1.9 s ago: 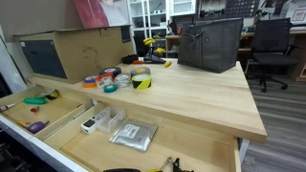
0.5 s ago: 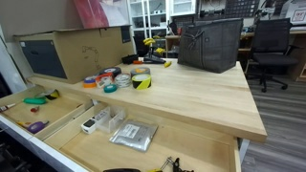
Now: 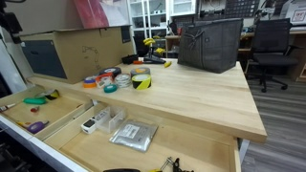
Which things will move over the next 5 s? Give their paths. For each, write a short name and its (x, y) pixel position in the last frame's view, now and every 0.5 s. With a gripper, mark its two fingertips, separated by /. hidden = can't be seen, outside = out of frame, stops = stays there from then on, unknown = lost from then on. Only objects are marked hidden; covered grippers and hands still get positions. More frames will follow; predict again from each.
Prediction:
gripper: (18, 43)/outside (25, 53)/(9, 50) (29, 58)/(14, 57) (30, 70)/(15, 69) (31, 70)/(16, 69) (35, 76)/(19, 77) (38, 89)/(23, 90) (41, 97)/(25, 100) (42, 102)/(27, 106) (43, 104)/(29, 108) (39, 108)/(32, 110)

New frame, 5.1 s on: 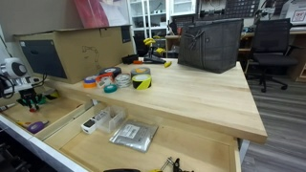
white glue stick with red cap: (34, 109) (34, 103) (28, 102) (21, 101) (14, 100) (32, 96) (49, 91) (66, 86) (80, 80) (95, 74) (104, 70)
gripper: (38, 109)/(33, 110) (39, 104)/(33, 106) (43, 98)/(37, 100) (34, 99)/(27, 101) (22, 102)/(15, 104) (18, 107)/(11, 108) (46, 99)/(41, 99) (72, 85)/(69, 85) (90, 75)/(88, 74) (101, 69)/(99, 68) (106, 72)/(104, 72)

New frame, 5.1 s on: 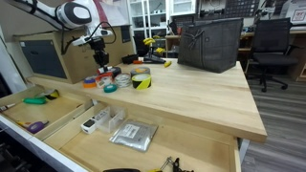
white glue stick with red cap: (105, 70) (105, 76) stops
gripper: (107, 71)/(104, 71) (88, 75)/(80, 74) (72, 89)/(60, 89) (49, 98)/(43, 99) (40, 98)/(37, 98) (40, 98)/(37, 99) (51, 95)/(39, 98) (68, 86)/(53, 88) (80, 80)/(68, 77) (91, 75)/(83, 71) (102, 74)/(96, 70)

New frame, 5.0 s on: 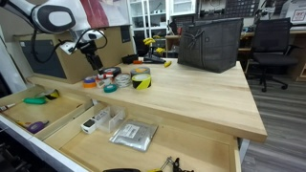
gripper: (102, 74)/(96, 70) (106, 75)/(101, 71) (105, 75)/(100, 70) (106, 78)/(102, 74) (100, 77)/(99, 76) (96, 74)/(95, 73) (95, 74)/(91, 71) (102, 74)/(95, 71) (106, 73)/(97, 71) (108, 72)/(99, 70) (113, 74)/(103, 73)

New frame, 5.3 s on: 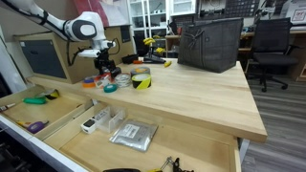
gripper: (113, 77)/(103, 75) (111, 77)/(106, 77) (112, 79)/(110, 78) (113, 77)/(104, 76) (110, 78)/(98, 76) (109, 79)/(99, 78) (105, 80)/(102, 79) (108, 79)/(98, 78) (108, 77)/(96, 76) stops

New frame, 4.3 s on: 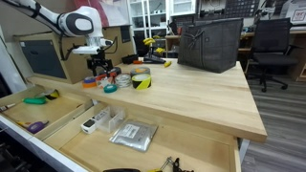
clear tape in red dispenser: (105, 80) (105, 80) (105, 80) (102, 81) (99, 83) stops
gripper: (109, 77)/(96, 76) (110, 78)/(97, 77) (111, 78)/(98, 77) (110, 79)/(101, 79) (107, 80)/(105, 80) (107, 80)/(104, 80) (108, 76)/(98, 76) (106, 73)/(94, 72) (107, 74)/(95, 73) (109, 75)/(97, 74) (110, 78)/(99, 76)

